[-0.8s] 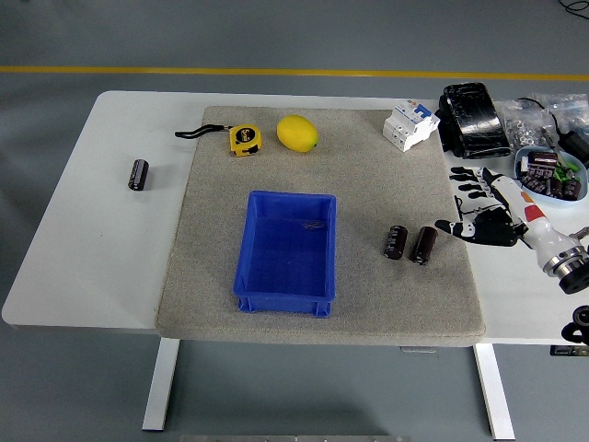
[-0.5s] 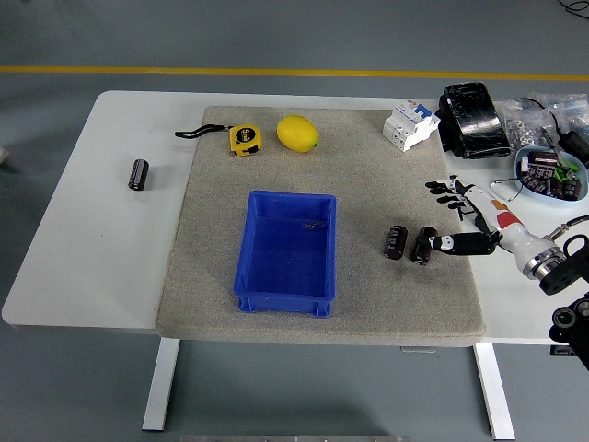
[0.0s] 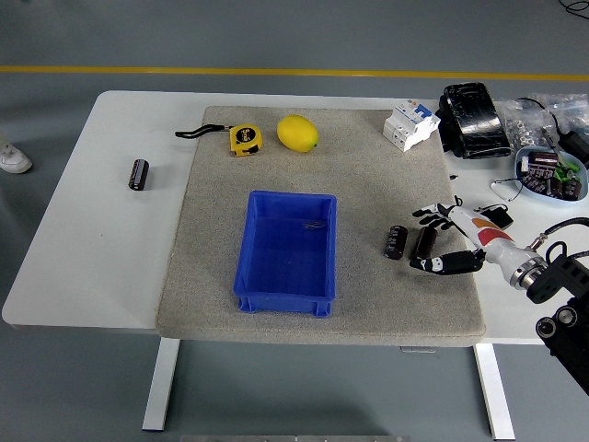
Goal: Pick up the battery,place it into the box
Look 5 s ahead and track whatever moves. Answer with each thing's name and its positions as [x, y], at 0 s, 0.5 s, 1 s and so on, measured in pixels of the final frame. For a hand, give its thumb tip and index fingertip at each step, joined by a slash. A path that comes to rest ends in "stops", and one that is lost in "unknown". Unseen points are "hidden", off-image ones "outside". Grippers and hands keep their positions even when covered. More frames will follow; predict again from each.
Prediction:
dark cylindrical battery: [423, 245] [423, 245] [424, 246] [426, 244] [411, 226] [333, 221] [279, 280] [284, 283] stops
five-fingered robot hand: [410, 263]/[413, 215] [414, 264]/[417, 217] [415, 266]/[418, 225] [416, 265]/[419, 228] [402, 248]/[404, 210] [331, 242]/[322, 199] [297, 270]/[268, 223] [331, 246]/[298, 184] [380, 251]/[365, 202] [392, 262]/[381, 216] [394, 265]/[390, 229]

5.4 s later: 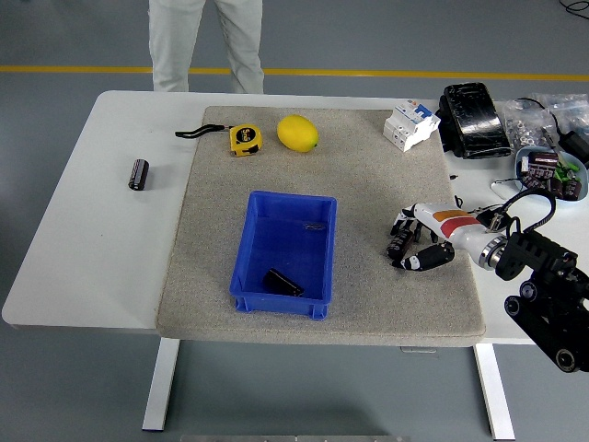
dark cylindrical battery: [283, 284] [282, 285] [283, 284] [283, 285] [288, 289] [292, 292] stops
dark cylindrical battery: [400, 243] [399, 223] [328, 178] [269, 226] [261, 244] stops
five-fingered robot hand: [393, 264]/[392, 233] [390, 244]/[389, 213] [324, 203]/[316, 166] [288, 230]/[255, 163] [314, 221]/[280, 135] [373, 190]/[366, 119] [445, 157]/[472, 112] [485, 150]/[482, 124] [509, 147]/[494, 129] [518, 150]/[499, 134] [526, 152]/[505, 137]

